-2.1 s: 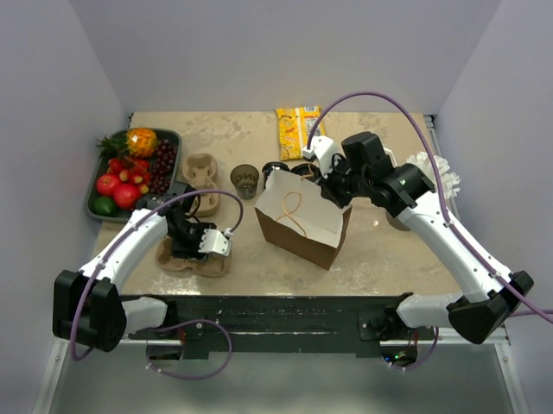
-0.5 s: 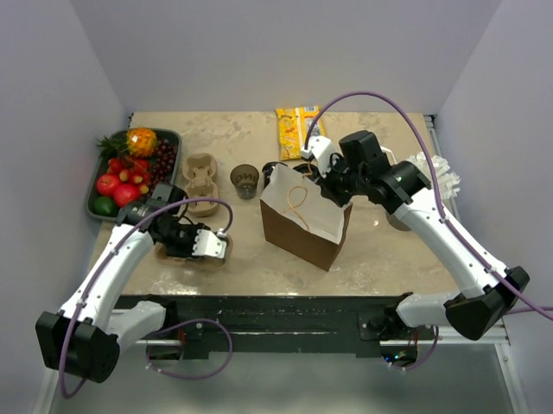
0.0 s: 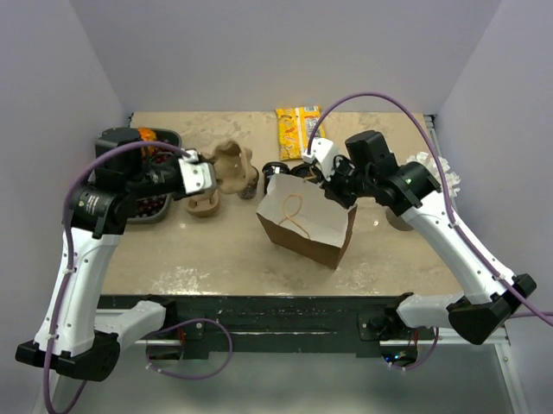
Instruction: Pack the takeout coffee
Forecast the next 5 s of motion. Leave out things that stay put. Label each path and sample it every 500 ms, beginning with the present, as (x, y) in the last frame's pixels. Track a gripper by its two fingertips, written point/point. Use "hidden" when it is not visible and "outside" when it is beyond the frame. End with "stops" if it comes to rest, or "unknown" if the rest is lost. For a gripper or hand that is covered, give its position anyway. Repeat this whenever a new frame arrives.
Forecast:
brown paper bag: (306, 222) (307, 219) (309, 217) (310, 215) (311, 216) (316, 220) (320, 223) (321, 224) (321, 223) (323, 222) (329, 221)
cardboard cup carrier: (232, 168) (251, 162) (282, 184) (312, 205) (325, 216) (320, 218) (314, 221) (316, 225) (320, 226) (322, 226) (325, 224)
robot's left gripper: (215, 165)/(218, 179) (269, 156)/(270, 171) (274, 162)/(275, 177) (308, 190)/(306, 206) (318, 205)/(315, 219) (315, 211)/(309, 223) (306, 211)/(301, 223) (311, 221)/(304, 231) (313, 219)/(306, 229) stops
robot's right gripper: (327, 194)/(327, 194) (321, 193)/(324, 188) (323, 181)/(323, 181) (317, 177)/(317, 177) (320, 187)/(320, 187) (323, 192)/(323, 192) (324, 200)/(324, 199) (323, 204)/(323, 204) (325, 210)/(325, 210) stops

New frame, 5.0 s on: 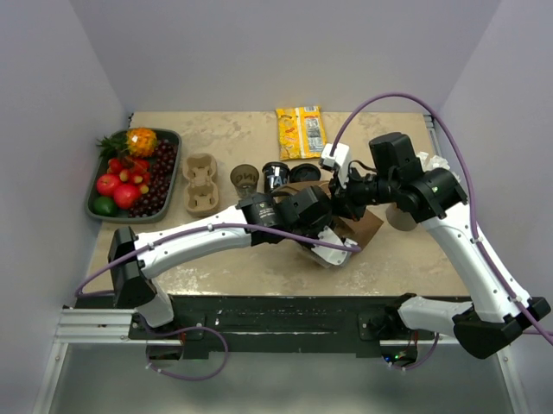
brown paper bag: (330, 221) (327, 215) (329, 218) (335, 221) (338, 226) (337, 239) (335, 237) (337, 235) (339, 234) (340, 230) (340, 230)
cardboard cup carrier: (326, 224) (323, 224) (317, 226) (315, 229) (313, 236) (311, 242) (311, 242) (313, 241) (315, 240) (320, 238) (326, 235)
robot's left gripper: (312, 216)/(306, 226) (309, 214)/(305, 225) (312, 215)/(308, 226) (303, 215)/(301, 226) (312, 222)/(310, 233) (304, 229)/(301, 240) (303, 234)/(300, 244) (306, 233)/(302, 244) (311, 233)/(307, 243) (313, 232)/(310, 242) (323, 234)/(320, 244)
robot's right gripper: (325, 209)/(325, 209) (320, 212)/(320, 212) (312, 215)/(312, 214) (312, 222)/(312, 221) (315, 231)/(315, 231) (309, 222)/(311, 203) (282, 184)/(292, 168) (275, 211)/(288, 188) (296, 213)/(306, 195) (309, 206)/(309, 205) (300, 208)/(300, 208)

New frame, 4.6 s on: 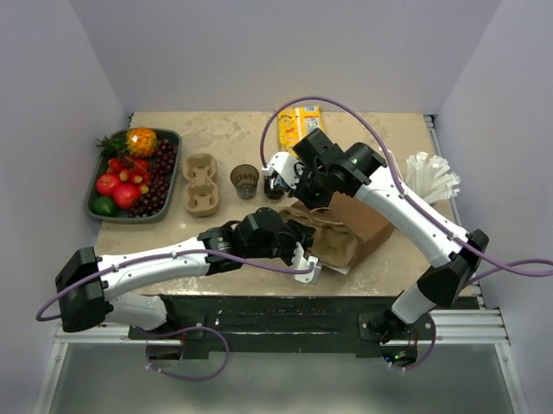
brown paper bag: (340, 229) (339, 230) (338, 231) (337, 231) (337, 230) (335, 230) (334, 228) (339, 231) (340, 234) (321, 244) (311, 251)
cardboard cup carrier: (321, 237) (327, 235) (333, 233) (339, 230) (339, 229) (337, 231) (337, 231) (337, 235) (336, 239) (321, 247) (312, 253)
robot's left gripper: (315, 231)/(311, 242) (326, 234)/(322, 245) (332, 239)/(327, 249) (331, 223)/(331, 235) (329, 222)/(331, 234) (323, 227)/(326, 238) (328, 219)/(329, 230) (335, 223)/(335, 234) (344, 224)/(343, 235) (337, 220)/(337, 235) (329, 221)/(329, 246)
robot's right gripper: (309, 206)/(309, 206) (298, 211)/(298, 211) (295, 217)/(295, 217) (293, 209)/(293, 208) (290, 209)/(290, 209) (292, 206)/(292, 205) (299, 208)/(299, 208) (302, 214)/(302, 214) (292, 220)/(292, 220) (290, 218)/(290, 218) (291, 212)/(291, 212)

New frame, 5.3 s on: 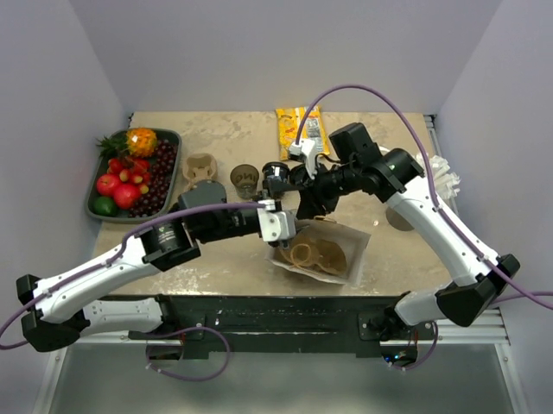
brown paper bag: (318, 252) (325, 228) (325, 228) (326, 228) (328, 236) (326, 252) (321, 241) (320, 251) (318, 251) (316, 245) (318, 244)
cardboard cup carrier: (313, 256) hidden hidden hidden hidden (326, 263) (316, 244) (317, 241) (317, 241) (316, 237) hidden
robot's left gripper: (302, 186)/(309, 221) (280, 162)/(294, 191) (317, 154)/(321, 177) (319, 183)/(319, 186) (311, 186)/(311, 186) (312, 214)/(312, 214) (306, 204)/(306, 204) (306, 214)/(306, 214) (307, 216)/(307, 216) (306, 211)/(306, 211) (303, 199)/(303, 199)
robot's right gripper: (296, 217)/(300, 209) (301, 184)/(312, 163) (323, 163)/(335, 146) (333, 197)/(336, 190) (325, 238)/(325, 236) (326, 244)/(325, 239) (323, 267)/(320, 257) (314, 266)/(312, 254) (314, 261)/(312, 251) (318, 246)/(316, 232) (299, 235)/(300, 213)

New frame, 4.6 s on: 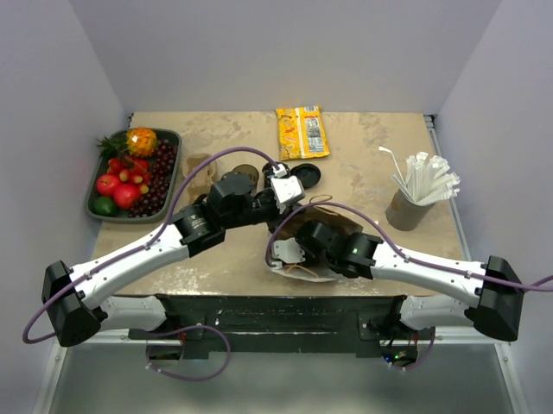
brown paper bag: (316, 244) (318, 244) (319, 244) (313, 242) (305, 230) (295, 225) (289, 237) (291, 224) (293, 202) (281, 224) (281, 223)
cardboard cup carrier: (316, 236) hidden hidden hidden hidden hidden hidden hidden (291, 213) (281, 237) (281, 236)
robot's left gripper: (305, 210)/(305, 210) (302, 201)/(302, 201) (298, 203)/(298, 203) (294, 203)/(294, 203) (294, 176)/(294, 176) (272, 201)/(276, 220) (278, 189)/(281, 203) (282, 188)/(282, 188) (275, 166)/(275, 166) (256, 175)/(269, 199) (231, 165)/(253, 186)
robot's right gripper: (318, 245)/(316, 231) (295, 228)/(297, 205) (311, 240)/(312, 207) (323, 265)/(321, 236) (302, 216)/(302, 215) (309, 259)/(307, 238) (301, 247)/(301, 223) (294, 226)/(294, 225) (289, 183)/(289, 180) (304, 196)/(310, 175) (312, 202)/(324, 185)

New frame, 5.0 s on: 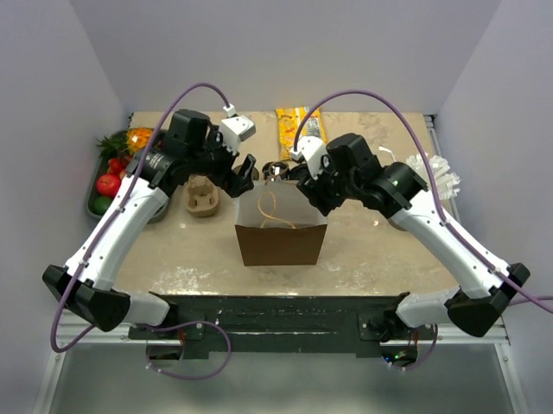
brown paper bag: (281, 224) (279, 197) (276, 176) (267, 194) (263, 220) (267, 219) (267, 219) (265, 217) (262, 199) (266, 175) (241, 241)
cardboard cup carrier: (281, 237) (281, 210) (279, 190) (270, 206) hidden hidden hidden hidden hidden hidden (244, 260)
robot's left gripper: (231, 165)/(253, 186) (236, 187)/(236, 187) (246, 159)/(246, 159) (242, 164)/(243, 165) (243, 146)/(262, 162) (227, 135)/(242, 172) (244, 184)/(251, 204) (256, 187)/(256, 187) (246, 162)/(246, 162) (243, 158)/(243, 158) (241, 187)/(242, 197)
robot's right gripper: (312, 202)/(324, 185) (318, 196)/(318, 196) (308, 165)/(308, 165) (302, 177)/(302, 177) (291, 181)/(313, 157) (273, 179)/(280, 151) (251, 175)/(254, 152) (247, 165)/(247, 164) (247, 118)/(247, 117) (248, 112)/(248, 111) (254, 150)/(255, 146)

